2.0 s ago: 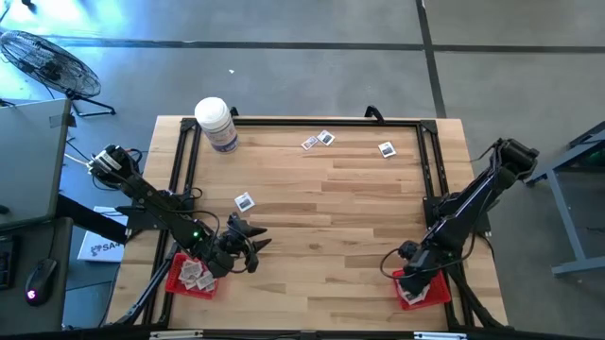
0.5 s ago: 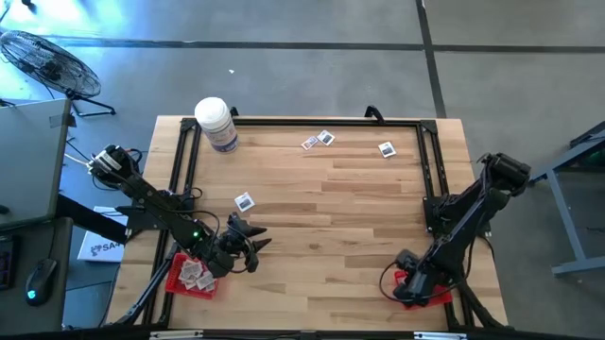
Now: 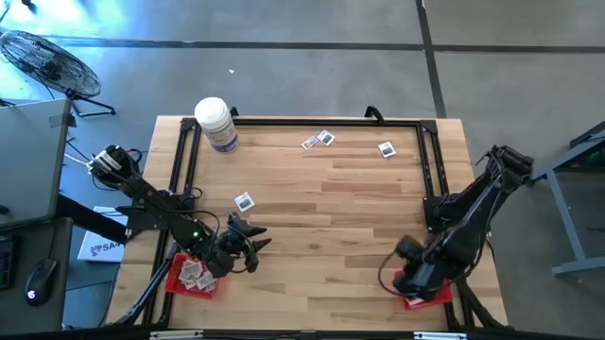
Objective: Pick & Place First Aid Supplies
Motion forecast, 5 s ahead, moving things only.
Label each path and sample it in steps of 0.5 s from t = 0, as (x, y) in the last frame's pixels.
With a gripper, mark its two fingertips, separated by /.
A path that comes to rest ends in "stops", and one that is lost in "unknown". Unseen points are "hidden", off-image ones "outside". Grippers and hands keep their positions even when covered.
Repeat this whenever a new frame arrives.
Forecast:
robot's right gripper: (408, 271)/(409, 270) (384, 203)/(387, 201) (371, 158)/(379, 159) (375, 151)/(383, 153) (370, 158)/(378, 160) (362, 193)/(370, 192) (358, 233)/(362, 227) (351, 232)/(353, 226) (348, 231)/(350, 224) (351, 228)/(353, 221) (352, 223)/(352, 223)

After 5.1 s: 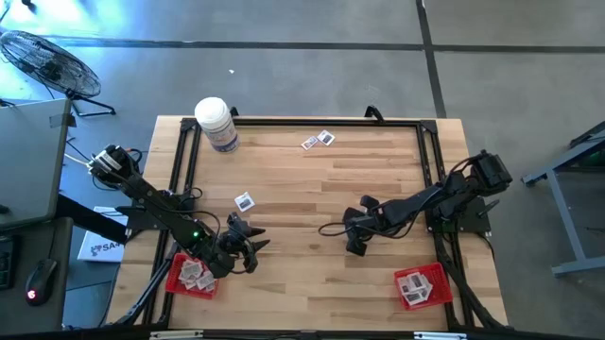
small white wipe packet: hidden (354, 220) hidden hidden hidden hidden hidden hidden hidden (421, 287) (421, 287)
robot's right gripper: (351, 224)/(351, 223) (347, 228)/(347, 228) (352, 237)/(353, 233) (343, 228)/(345, 222) (346, 224)/(348, 221) (346, 224)/(346, 224) (349, 243)/(349, 243) (399, 285)/(399, 285) (410, 282)/(410, 282) (404, 284)/(406, 282) (354, 235)/(355, 234)

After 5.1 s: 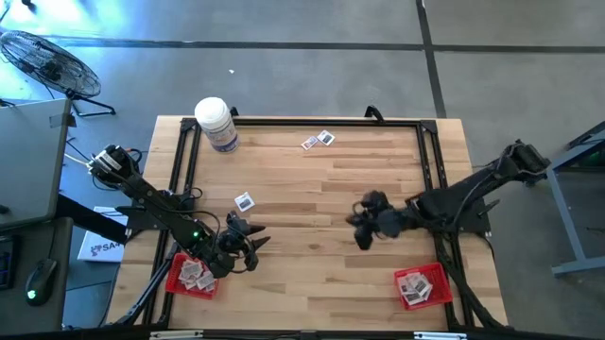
robot's left gripper: (265, 229)/(270, 238) (257, 218)/(263, 225) (250, 202)/(259, 205) (244, 190)/(253, 192) (243, 193)/(252, 194) (248, 195)/(253, 196) (259, 206)/(264, 208) (248, 206)/(254, 209) (244, 206)/(249, 209) (245, 204)/(249, 208) (246, 201)/(250, 205)
robot's right gripper: (346, 222)/(347, 221) (332, 217)/(333, 216) (316, 236)/(317, 235) (321, 251)/(322, 249) stops

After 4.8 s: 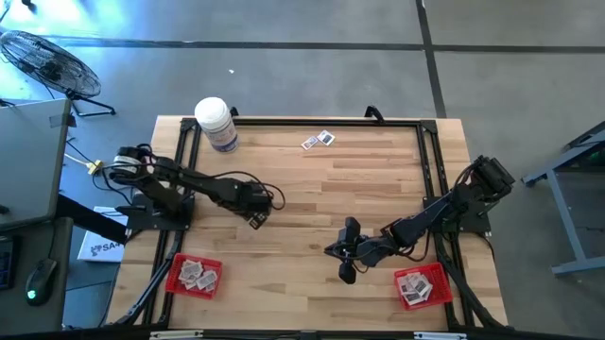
small white wipe packet: hidden hidden hidden hidden hidden (307, 260) (311, 261) (316, 262) (322, 261) (370, 260) (394, 266)
robot's left gripper: (245, 203)/(249, 207) (248, 200)/(252, 204) (244, 202)/(248, 206) (246, 204)/(247, 204) (254, 207)/(254, 207) (300, 252)/(300, 252) (312, 267)/(312, 267) (316, 262)/(316, 262) (315, 255)/(315, 255) (300, 240)/(300, 240) (301, 227)/(301, 227)
robot's right gripper: (324, 253)/(325, 251) (325, 253)/(325, 251) (325, 253)/(325, 251) (325, 253)/(325, 251) (325, 255)/(325, 253) (322, 264)/(321, 255) (316, 268)/(315, 256) (314, 265)/(313, 264) (316, 265)/(316, 264) (368, 260)/(368, 260) (430, 279)/(430, 279)

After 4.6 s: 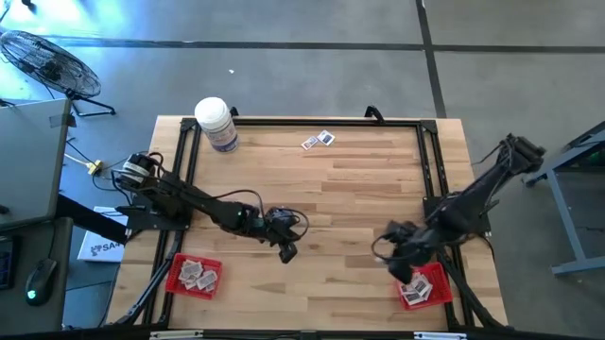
small white wipe packet: (382, 260) (398, 267) (413, 274) (429, 281) stops
small white wipe packet: (326, 138) (326, 138) (326, 138) (326, 138) (326, 138) (326, 138) hidden (325, 141) hidden (339, 212) (338, 212)
robot's right gripper: (385, 263)/(385, 263) (437, 283)/(438, 283) (433, 283)/(437, 280) (404, 258)/(409, 255) (353, 200)/(357, 195) (321, 155)/(326, 151) (321, 140)/(325, 137) (333, 155)/(337, 152) (342, 201)/(346, 196) (342, 214)/(347, 209) (372, 212)/(378, 209)

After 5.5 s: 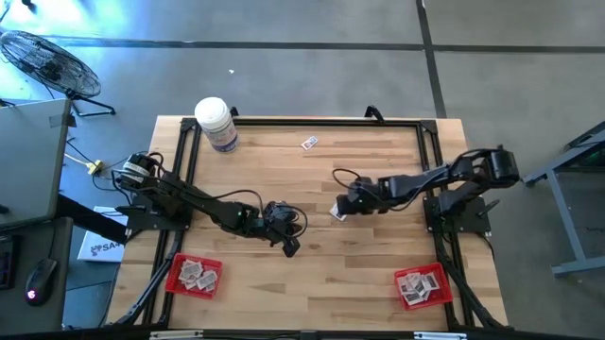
small white wipe packet: (338, 212) (337, 212) (333, 211) (331, 210) (336, 209) (343, 211) hidden (342, 218) (356, 239) (390, 271) (414, 284)
robot's right gripper: (344, 211)/(350, 211) (343, 214)/(348, 214) (340, 210)/(344, 211) (343, 205)/(343, 205) (347, 206)/(347, 206) (349, 205)/(352, 204) (344, 206)/(348, 205) (346, 209)/(347, 209) (348, 228)/(348, 228) (394, 267)/(394, 267) (410, 273)/(410, 273)

